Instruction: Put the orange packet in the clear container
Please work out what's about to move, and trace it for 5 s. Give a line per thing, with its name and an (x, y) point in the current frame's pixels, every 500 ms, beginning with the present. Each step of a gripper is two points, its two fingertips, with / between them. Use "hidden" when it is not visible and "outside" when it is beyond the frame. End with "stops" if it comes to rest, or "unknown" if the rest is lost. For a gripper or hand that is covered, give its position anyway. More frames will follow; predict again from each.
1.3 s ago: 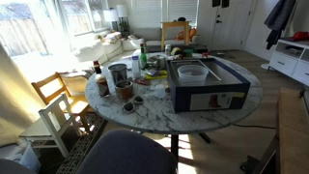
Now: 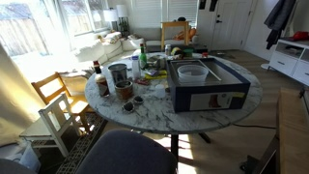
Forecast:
orange snack packet: (185, 59) (185, 59) (185, 59) (185, 59) (185, 59) (185, 59) (185, 59) (185, 59) (184, 58) (181, 54) (182, 49)
gripper: (212, 12)/(203, 10) (200, 30)/(192, 28) (198, 45)/(189, 41) (196, 43)/(188, 39) (196, 43)/(186, 38) (195, 52)/(184, 47) (191, 57)/(181, 52) (184, 58)/(180, 56) (181, 57)/(181, 57) (180, 47)/(180, 47) (183, 40)/(183, 40)

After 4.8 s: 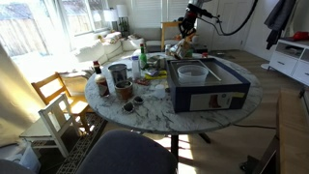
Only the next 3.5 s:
orange snack packet: (181, 50) (184, 47) (186, 43) (195, 38) (194, 41) (191, 47) (189, 57) (191, 69)
gripper: (182, 42)/(182, 42) (184, 37)/(184, 37) (187, 32)/(187, 32) (191, 25)/(191, 25) (191, 31)/(191, 31) (187, 36)/(186, 36) (182, 45)/(182, 44) (187, 47)/(181, 43)

